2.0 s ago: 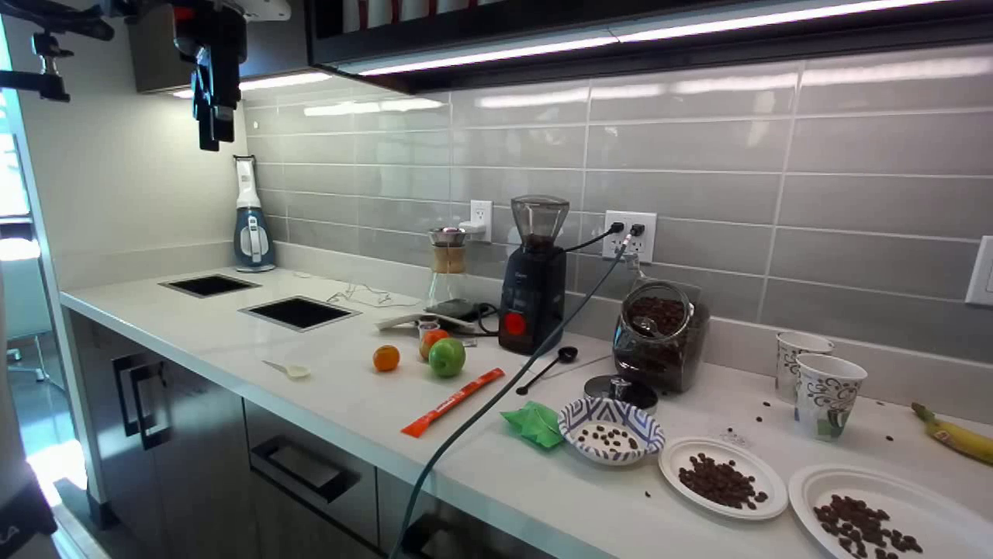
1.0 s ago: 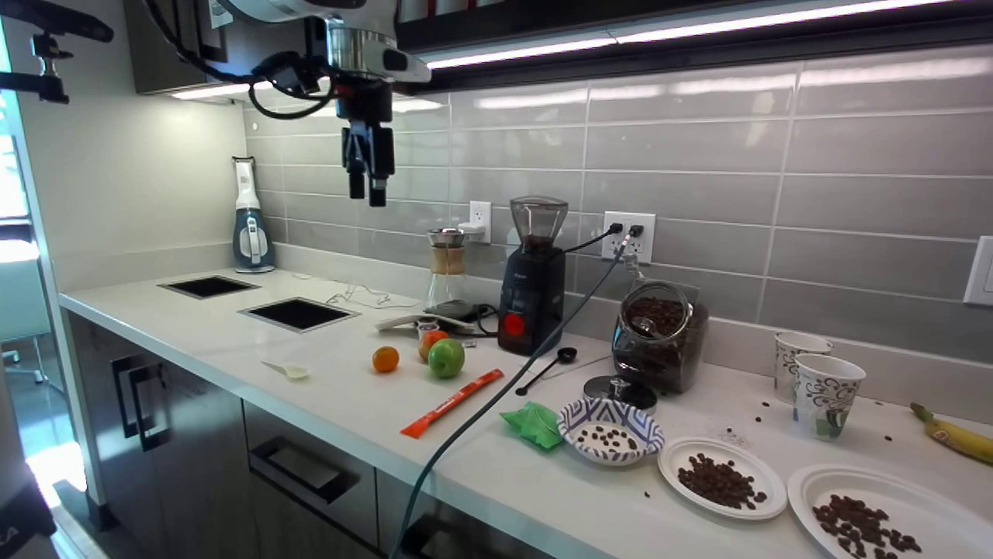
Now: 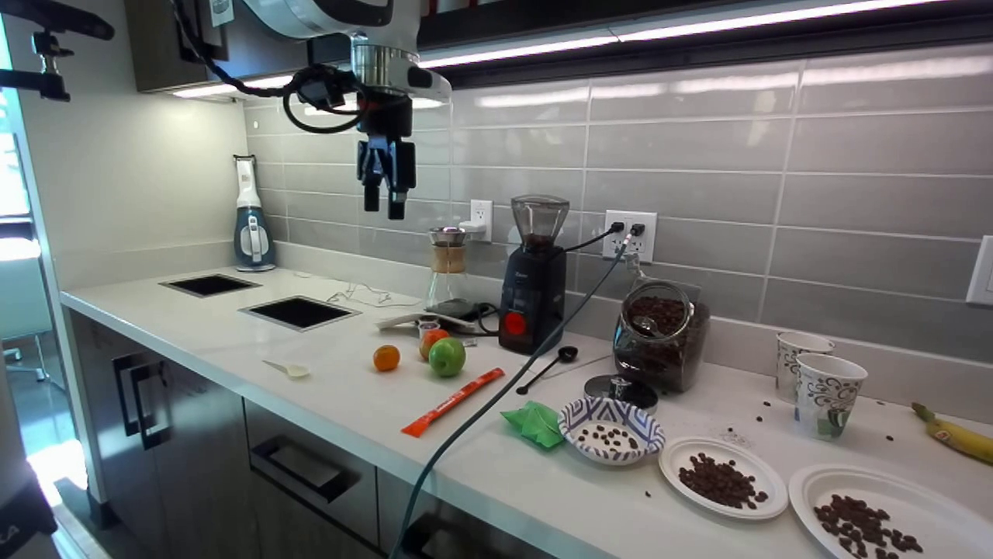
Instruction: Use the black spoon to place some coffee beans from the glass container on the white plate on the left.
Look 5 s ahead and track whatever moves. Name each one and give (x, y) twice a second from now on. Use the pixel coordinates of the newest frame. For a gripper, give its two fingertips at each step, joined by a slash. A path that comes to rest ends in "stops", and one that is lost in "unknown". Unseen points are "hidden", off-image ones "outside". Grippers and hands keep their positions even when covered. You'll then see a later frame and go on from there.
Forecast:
gripper: (397, 220)/(374, 212) (441, 249)/(408, 251) (477, 289)/(442, 288) (479, 304)/(444, 299) (488, 299)/(456, 292) (524, 305)/(496, 292) (539, 337)/(509, 322) (543, 352)/(512, 336) (548, 358)/(516, 344) (554, 364)/(522, 352) (556, 368)/(526, 357)

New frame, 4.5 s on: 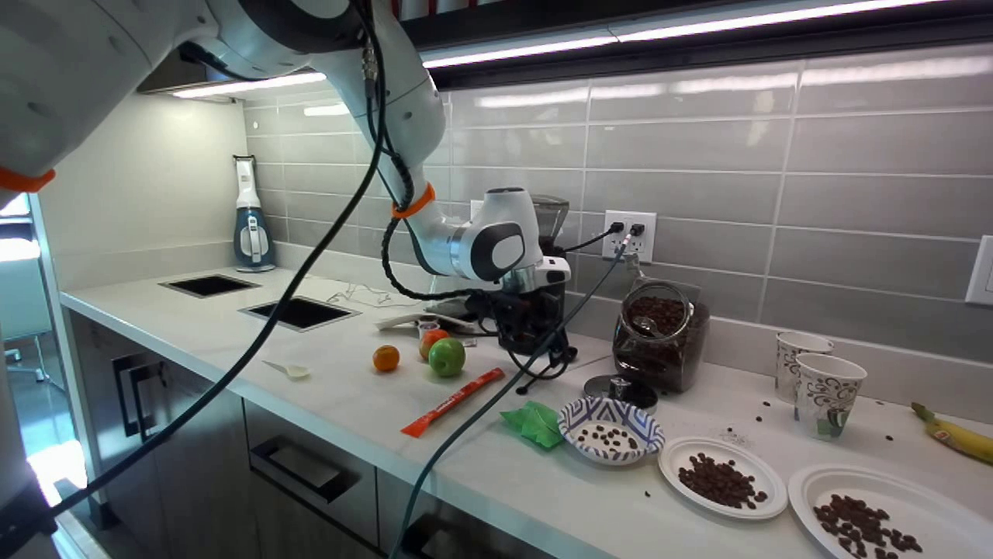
black measuring spoon: (548, 370) (547, 369) (545, 368) (543, 368) (537, 365) (534, 355) (519, 331) (495, 311) (494, 290) (499, 269) (546, 278)
gripper: (555, 364)/(522, 352) (556, 368)/(526, 357) (557, 365)/(530, 355) (549, 366)/(540, 362) (546, 364)/(544, 363) (546, 359)/(544, 358) (529, 337)/(527, 336) (501, 320)/(499, 319) (497, 303)/(494, 302) (509, 282)/(506, 281) (576, 269)/(573, 268)

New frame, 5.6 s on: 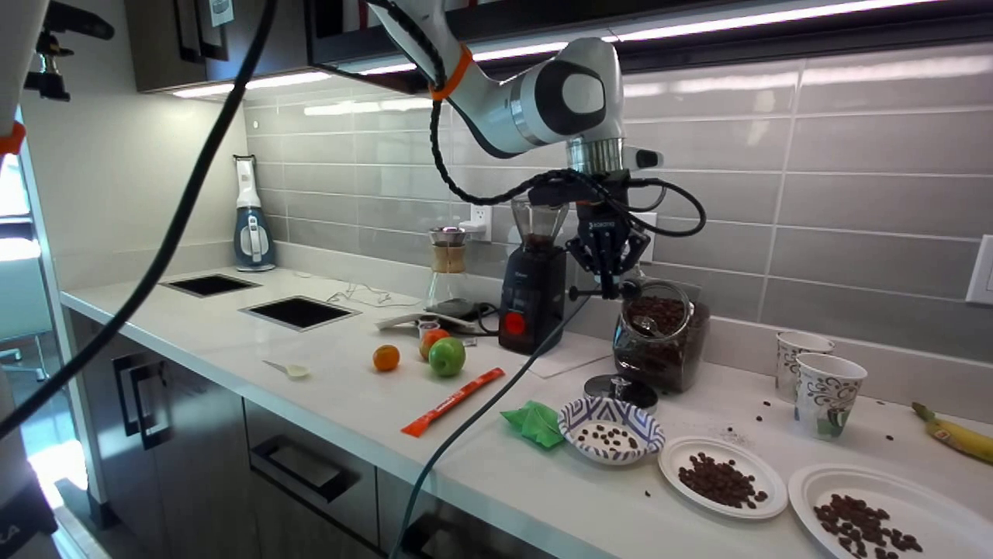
black measuring spoon: (605, 292) (615, 300) (621, 305) (633, 312) (641, 320) (646, 325) (647, 331) (645, 334) (641, 335) (635, 333) (630, 330)
gripper: (614, 299)/(611, 298) (621, 302)/(618, 302) (627, 313)/(624, 313) (641, 316)/(638, 316) (648, 324)/(645, 323) (651, 327)/(648, 327) (658, 333)/(655, 332) (649, 338)/(646, 337) (647, 332)/(644, 331) (641, 334)/(639, 332) (631, 331)/(629, 330)

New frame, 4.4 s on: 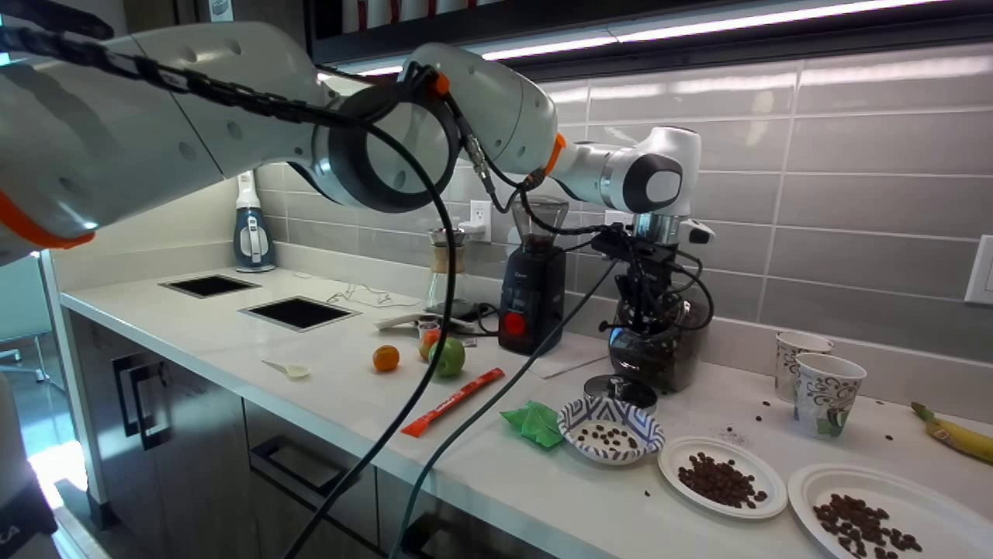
black measuring spoon: (636, 334) (630, 331) (627, 326) (624, 322) (623, 313) (623, 305) (621, 297) (616, 295) (610, 295) (601, 304) (610, 317)
gripper: (642, 332)/(639, 331) (634, 332)/(632, 331) (627, 330)/(625, 328) (627, 321)/(625, 320) (627, 310)/(626, 308) (632, 299)/(631, 297) (617, 299)/(616, 297) (621, 299)/(620, 297) (606, 302)/(605, 300) (591, 311)/(589, 308) (600, 322)/(599, 319)

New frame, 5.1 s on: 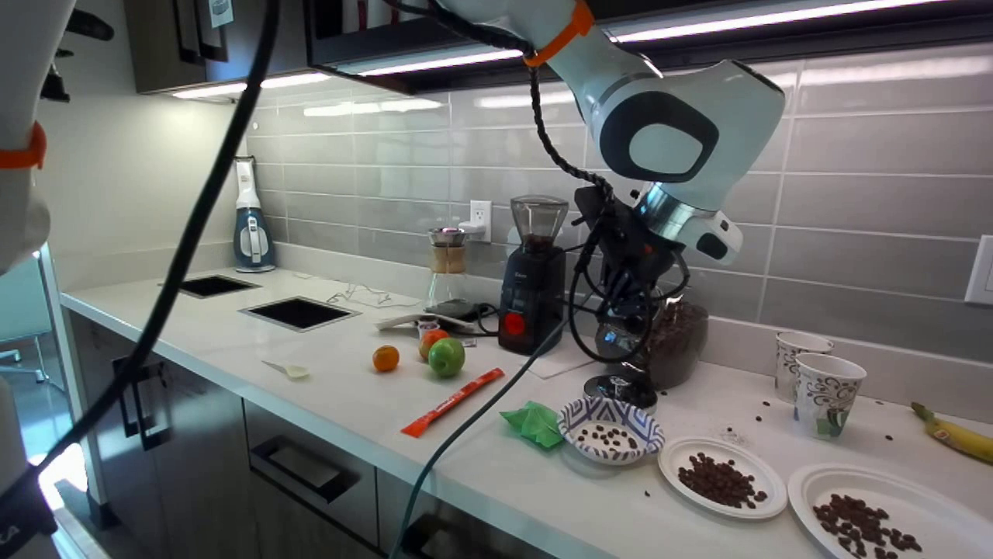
black measuring spoon: (611, 318) (618, 327) (624, 337) (641, 350) (660, 361) (675, 370) (685, 374) (694, 373) (700, 372) stops
gripper: (603, 324)/(601, 321) (619, 336)/(618, 333) (628, 349)/(627, 346) (645, 363)/(644, 360) (669, 374)/(668, 371) (680, 382)/(679, 380) (690, 387)/(689, 384) (702, 387)/(700, 384) (712, 386)/(711, 384) stops

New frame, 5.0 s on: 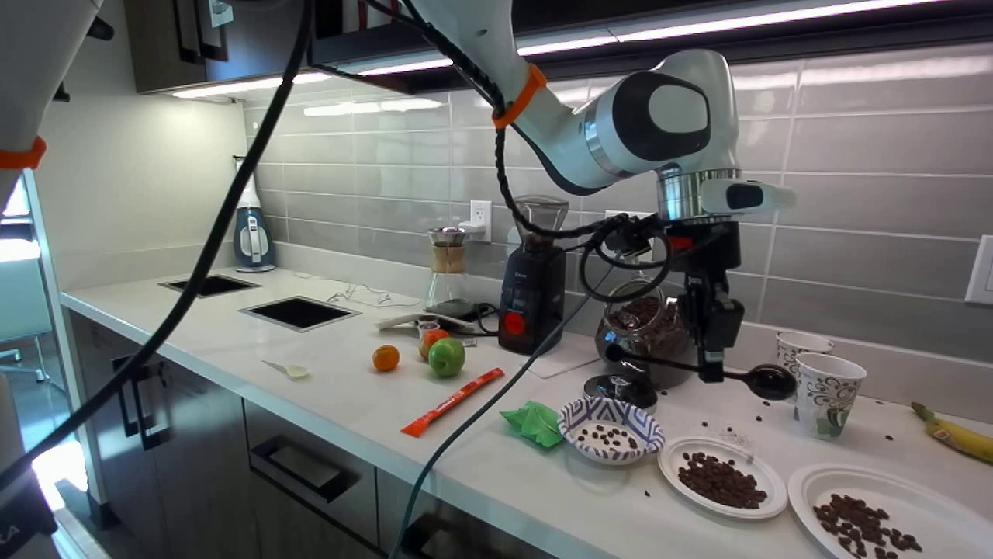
black measuring spoon: (703, 370) (707, 371) (709, 371) (701, 366) (660, 343) (617, 323) (570, 313) (552, 304) (554, 296) (556, 288) (549, 283)
gripper: (714, 382)/(712, 381) (718, 383)/(716, 382) (721, 383)/(719, 382) (718, 383)/(716, 382) (665, 361)/(664, 359) (623, 333)/(622, 332) (573, 323)/(572, 321) (549, 311)/(548, 310) (556, 303)/(555, 302) (565, 294)/(564, 293) (567, 287)/(565, 286)

